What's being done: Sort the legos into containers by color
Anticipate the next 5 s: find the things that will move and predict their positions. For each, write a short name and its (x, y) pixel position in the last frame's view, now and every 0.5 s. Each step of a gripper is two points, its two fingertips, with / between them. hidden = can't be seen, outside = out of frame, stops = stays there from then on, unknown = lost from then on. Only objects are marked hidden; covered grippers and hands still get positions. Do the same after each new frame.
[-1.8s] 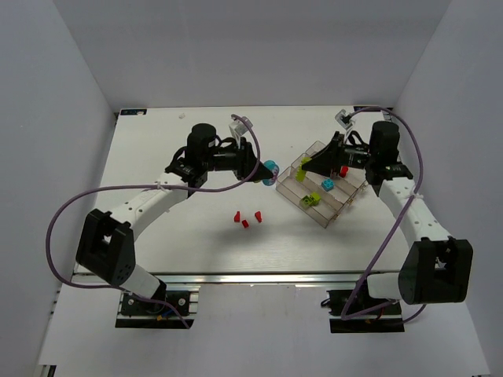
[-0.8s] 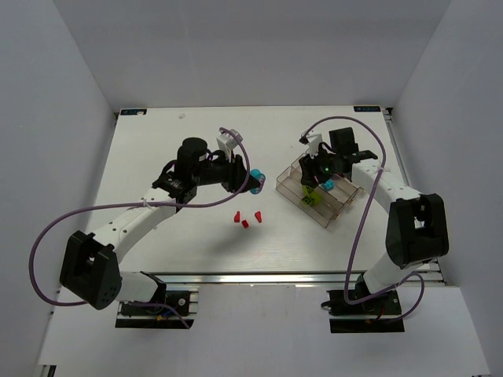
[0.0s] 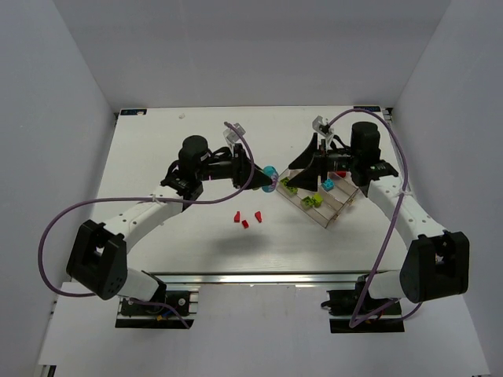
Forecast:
teal oval brick: (270, 179) (274, 181) (276, 183) (277, 181) (277, 181) (278, 180) (280, 180) (284, 181) (285, 181) (288, 179) (301, 170)
rounded lime green brick: (259, 181) (264, 181) (266, 183) (266, 181) (267, 181) (268, 181) (269, 180) (273, 180) (275, 181) (275, 179) (264, 175)
robot's left gripper: (270, 177)/(272, 181) (275, 179)/(277, 183) (277, 181)/(279, 185) (279, 179)/(280, 182) (280, 179)/(281, 182) (280, 178)/(281, 182) (280, 178)/(282, 184) (277, 176)/(279, 182) (276, 177)/(278, 181) (275, 176)/(277, 180) (264, 171)/(267, 174)
robot's right gripper: (286, 182)/(288, 166) (284, 177)/(282, 166) (280, 176)/(279, 169) (278, 178)/(277, 172) (278, 176)/(277, 173) (279, 175)/(278, 171) (281, 176)/(279, 172) (285, 176)/(284, 172) (287, 176)/(286, 173) (289, 176)/(289, 172) (301, 164)/(304, 160)

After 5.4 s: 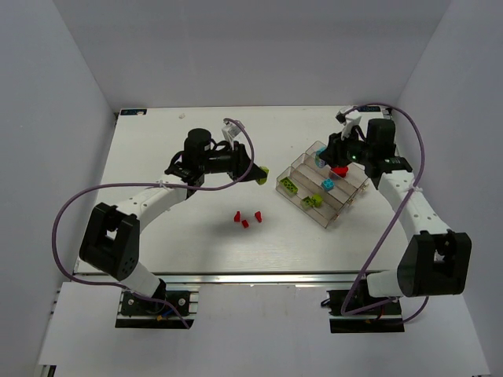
teal oval brick: (321, 157) (325, 170) (315, 173) (310, 174) (310, 174) (310, 174) hidden (310, 174) stops
rounded lime green brick: (262, 175) (273, 173) (293, 178) (304, 186) (307, 193) hidden hidden hidden hidden hidden (307, 193)
robot's left gripper: (263, 172)/(266, 175) (272, 168)/(276, 171) (295, 178)/(300, 180) (299, 178)/(307, 178) (298, 180)/(311, 181) (268, 164)/(272, 165) (187, 184)/(211, 185) (180, 181)/(204, 182) (182, 181)/(205, 182) (190, 183)/(212, 185) (214, 195)/(233, 202)
robot's right gripper: (320, 155)/(327, 151) (324, 168)/(332, 165) (319, 167)/(334, 159) (350, 153)/(356, 152) (344, 158)/(362, 153) (304, 196)/(305, 192) (259, 203)/(264, 195) (251, 217)/(263, 206) (255, 218)/(263, 212) (257, 216)/(260, 213) (279, 170)/(282, 168)

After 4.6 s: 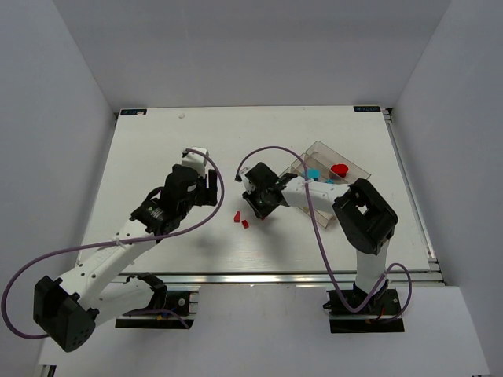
small red slope piece: (262, 215) hidden hidden (325, 160) (316, 161) stops
small red slope piece: (237, 217) (237, 217) (237, 217) (237, 217) (237, 217) (237, 217) (238, 214) (252, 194) (308, 158) (323, 146) (323, 152)
robot's left gripper: (195, 184)/(216, 187) (218, 199)/(237, 206) (224, 208)/(243, 214) (225, 210)/(245, 215) (230, 209)/(245, 212) (232, 214)/(242, 215) (235, 213)/(239, 214) (253, 186)/(255, 186) (313, 150)/(315, 151) (326, 143)/(328, 143) (324, 145)/(329, 147)
robot's right gripper: (258, 215)/(261, 212) (294, 156)/(298, 154) (333, 158)/(338, 157) (328, 160)/(344, 157) (330, 159)/(330, 159) (332, 168)/(333, 167) (335, 169)/(336, 168) (332, 173)/(341, 166) (353, 162)/(353, 162) (357, 163)/(357, 163) (358, 164)/(358, 164)

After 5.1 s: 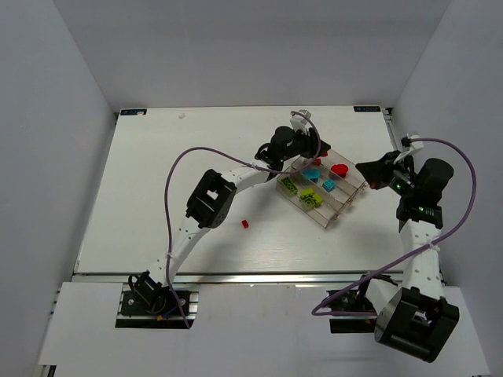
small red slope piece: (323, 153) (322, 168) hidden (322, 168) stops
tiny red brick: (245, 224) (245, 224) (245, 224) (245, 224) hidden hidden hidden hidden hidden hidden (347, 168)
robot's left gripper: (323, 145)/(330, 147) (325, 146)/(325, 146) (221, 144)/(240, 147) (158, 171)/(185, 167) (157, 171)/(184, 168) (157, 171)/(184, 168) (157, 171)/(184, 168) (159, 171)/(187, 168) (162, 171)/(189, 169) (166, 171)/(193, 170) (172, 171)/(199, 172)
robot's right gripper: (358, 164)/(358, 164) (340, 180)/(345, 174) (282, 212)/(284, 204) (239, 214)/(248, 204) (238, 222)/(248, 215) (242, 226)/(249, 220) (249, 220)/(251, 219) (301, 149)/(304, 148) (339, 163)/(341, 163) (339, 168)/(346, 167) (335, 165)/(351, 163)

